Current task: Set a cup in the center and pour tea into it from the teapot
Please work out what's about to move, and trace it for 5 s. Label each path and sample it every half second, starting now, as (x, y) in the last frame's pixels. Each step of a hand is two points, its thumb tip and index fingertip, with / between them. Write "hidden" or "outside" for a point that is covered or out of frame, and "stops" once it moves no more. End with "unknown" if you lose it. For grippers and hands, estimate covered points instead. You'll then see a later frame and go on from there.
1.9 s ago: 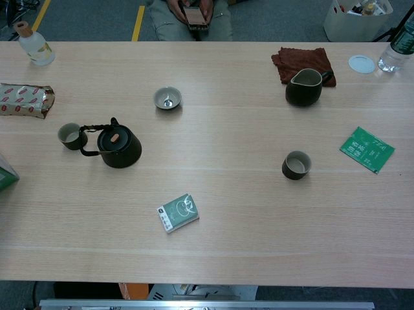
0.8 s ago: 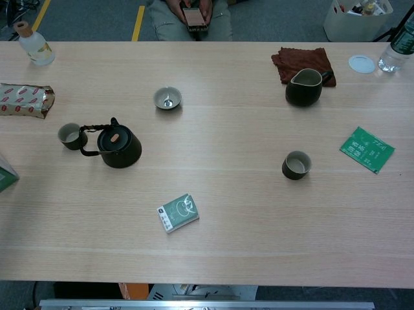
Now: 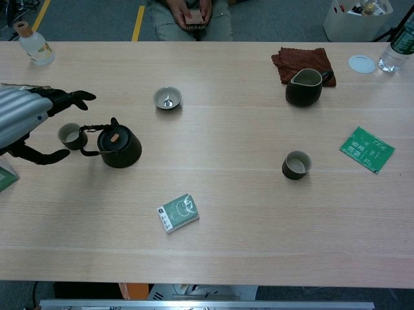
black teapot: (117, 145) (117, 145) (117, 145) (113, 141) (112, 135) (117, 130) (122, 129) (122, 129) (123, 131) (127, 137) (126, 142)
left robot hand: (69, 152)/(94, 98) (93, 161)/(117, 112) (99, 160)/(120, 114) (89, 148)/(109, 105) (83, 135)/(102, 92) (87, 125)/(106, 82) (91, 121)/(110, 80) (88, 125)/(107, 88) (92, 128)/(112, 97) (102, 132)/(124, 101) (100, 137)/(124, 105)

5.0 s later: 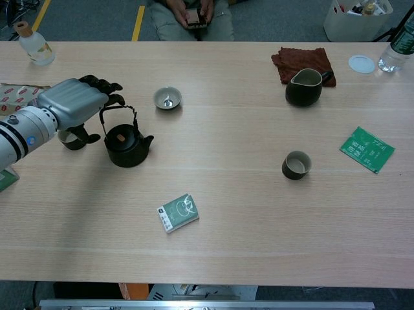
black teapot: (126, 142) (122, 160) (122, 160) (122, 160) (122, 160) (122, 161) (122, 163) stops
left robot hand: (100, 137)/(124, 105) (94, 151)/(119, 119) (96, 139)/(118, 107) (119, 129)/(122, 110) (134, 128)/(125, 118) (135, 135)/(128, 126) (125, 152)/(127, 138) (123, 168)/(123, 148) (123, 172)/(124, 150) (123, 179)/(122, 158) (126, 184)/(122, 166)

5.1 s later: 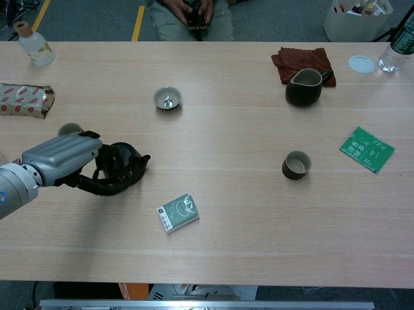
black teapot: (122, 165) (122, 165) (118, 169) (115, 170) stops
left robot hand: (127, 185)/(122, 167) (129, 190)/(123, 171) (118, 192)/(114, 180) (116, 194)/(110, 181) (120, 200)/(113, 181) (116, 198)/(111, 181) (110, 198)/(104, 185) (107, 202)/(103, 187) (107, 209)/(103, 189) (109, 214)/(104, 196) (118, 208)/(102, 200)

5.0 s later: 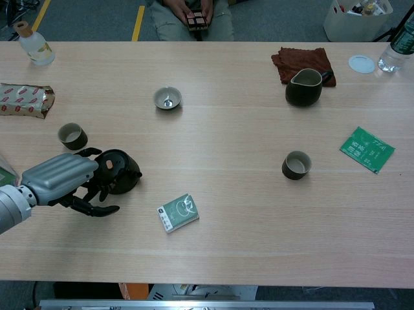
black teapot: (116, 172) (116, 173) (114, 173) (109, 157) (98, 135) (92, 129) (76, 123) (76, 122) (77, 121) (76, 122) (75, 124)
left robot hand: (118, 208)/(102, 200) (126, 194)/(102, 191) (129, 165)/(109, 164) (123, 144)/(103, 144) (112, 114)/(93, 116) (101, 101)/(86, 111) (89, 99)/(75, 109) (90, 98)/(77, 107) (92, 97)/(78, 106) (91, 98)/(77, 108) (88, 103)/(74, 112)
right robot hand: outside outside outside outside outside outside outside outside outside (353, 156)/(323, 121) (328, 172)/(300, 142)

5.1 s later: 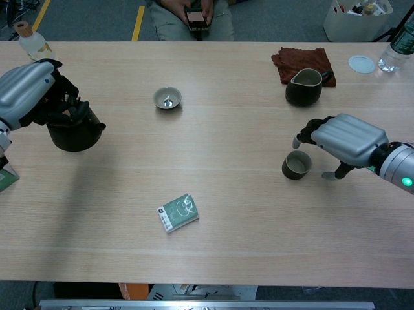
black teapot: (74, 125) (73, 125) (70, 125) (68, 123) (66, 121) (62, 119) (59, 119) (58, 120) (57, 120) (59, 121) (72, 123)
dark teacup with grey interior: (296, 165) (296, 165) (293, 161) (263, 149) (221, 144) (195, 148) (186, 152) stops
left robot hand: (87, 103)/(73, 112) (85, 104)/(71, 113) (82, 103)/(67, 112) (80, 101)/(66, 111) (78, 100)/(64, 109) (75, 99)/(62, 108) (72, 98)/(59, 108) (70, 99)/(56, 109) (69, 99)/(56, 109) (71, 100)/(57, 110) (87, 104)/(73, 112)
right robot hand: (323, 175)/(295, 147) (311, 178)/(285, 151) (303, 170)/(281, 152) (272, 158)/(252, 139) (229, 154)/(210, 135) (204, 156)/(184, 139) (194, 159)/(175, 144) (192, 161)/(172, 145) (192, 161)/(164, 139) (209, 138)/(171, 104) (275, 92)/(237, 45)

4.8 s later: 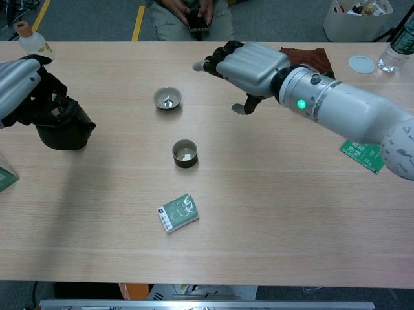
black teapot: (63, 122) (85, 125) (116, 123) (134, 124) (147, 124) (153, 124) (153, 123) (148, 120) (149, 127) (148, 123) (133, 120)
left robot hand: (76, 102)/(62, 111) (103, 107)/(89, 114) (138, 110)/(123, 116) (158, 114)/(143, 119) (173, 119)/(157, 121) (178, 123)/(164, 123) (178, 124)/(164, 123) (174, 121)/(160, 120) (176, 125)/(160, 125) (171, 111)/(156, 116) (148, 100)/(135, 107)
right robot hand: (234, 107)/(194, 67) (338, 70)/(302, 13) (378, 83)/(346, 24) (404, 84)/(376, 23) (413, 83)/(397, 20) outside outside outside outside outside outside

